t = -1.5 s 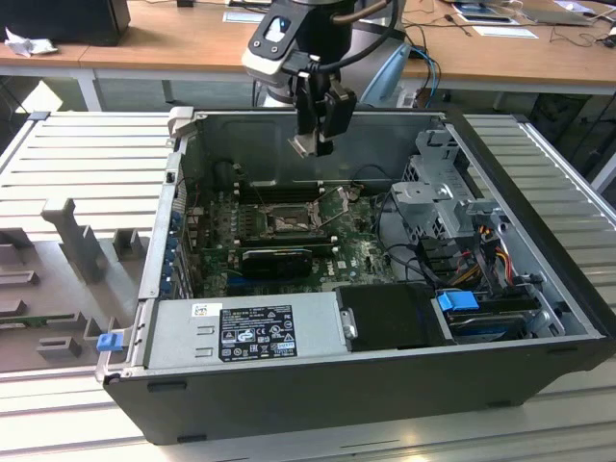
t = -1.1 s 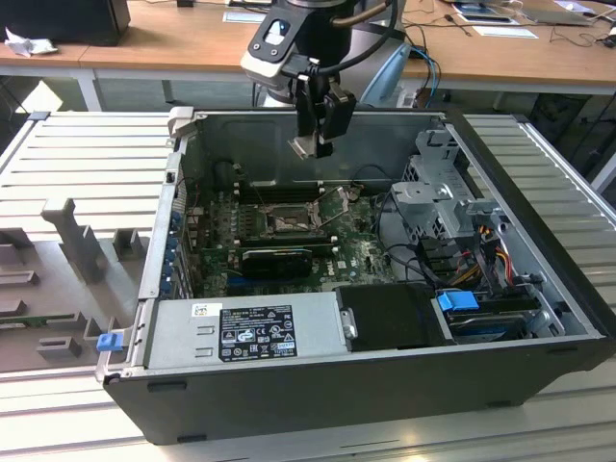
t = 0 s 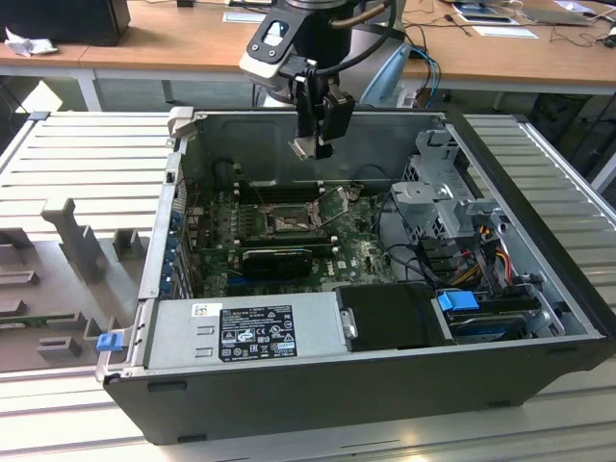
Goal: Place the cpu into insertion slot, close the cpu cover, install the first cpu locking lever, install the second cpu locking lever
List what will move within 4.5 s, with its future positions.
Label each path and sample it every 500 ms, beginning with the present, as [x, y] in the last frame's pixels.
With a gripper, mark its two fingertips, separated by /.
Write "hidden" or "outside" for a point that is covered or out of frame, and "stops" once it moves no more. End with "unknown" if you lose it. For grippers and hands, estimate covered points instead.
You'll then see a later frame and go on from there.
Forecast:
silver cpu chip: [311, 146] [311, 147] [311, 149] [312, 150] [312, 151] [312, 153] [313, 157] [312, 161] [311, 164] [311, 167]
gripper: [321, 158]/[308, 140] [321, 159]/[308, 140] [321, 160]/[308, 142] [320, 162]/[309, 143] [319, 163]/[310, 144] [318, 166]/[312, 146] [317, 171]/[312, 151] [316, 176]/[312, 156] [316, 180]/[311, 160] [314, 182]/[310, 162]

